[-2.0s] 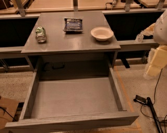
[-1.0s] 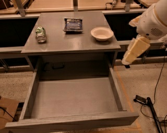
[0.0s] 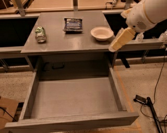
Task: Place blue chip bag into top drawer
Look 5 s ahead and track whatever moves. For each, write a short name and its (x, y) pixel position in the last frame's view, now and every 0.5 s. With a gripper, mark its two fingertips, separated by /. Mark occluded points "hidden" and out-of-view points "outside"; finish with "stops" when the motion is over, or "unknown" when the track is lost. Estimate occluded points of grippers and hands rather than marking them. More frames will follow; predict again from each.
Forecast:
blue chip bag: (73, 25) (73, 25) (73, 25) (73, 25) (73, 25) (73, 25) (73, 25) (74, 25) (74, 24) (74, 23) (75, 18)
robot gripper: (111, 50)/(112, 43) (100, 43)/(102, 37) (90, 37)/(92, 31) (80, 32)/(82, 27) (74, 31)/(76, 26) (67, 30)/(69, 25) (64, 30)/(66, 26) (64, 31)/(68, 26) (67, 28)/(70, 25) (71, 24)/(73, 23) (73, 17)/(74, 17)

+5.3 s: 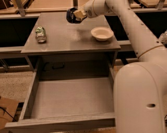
blue chip bag: (76, 16) (74, 14) (73, 12) (71, 8) (69, 12) (67, 16) (63, 19) (59, 29) (56, 49) (55, 66) (60, 75)
robot gripper: (74, 13)/(75, 13) (73, 11)/(74, 12) (71, 10)/(73, 10) (70, 4)/(71, 5) (68, 8)/(70, 8) (66, 13)/(68, 13) (62, 15)/(64, 15) (58, 25)/(60, 24) (54, 46)/(57, 45) (54, 64)/(56, 61) (59, 74)/(61, 71)

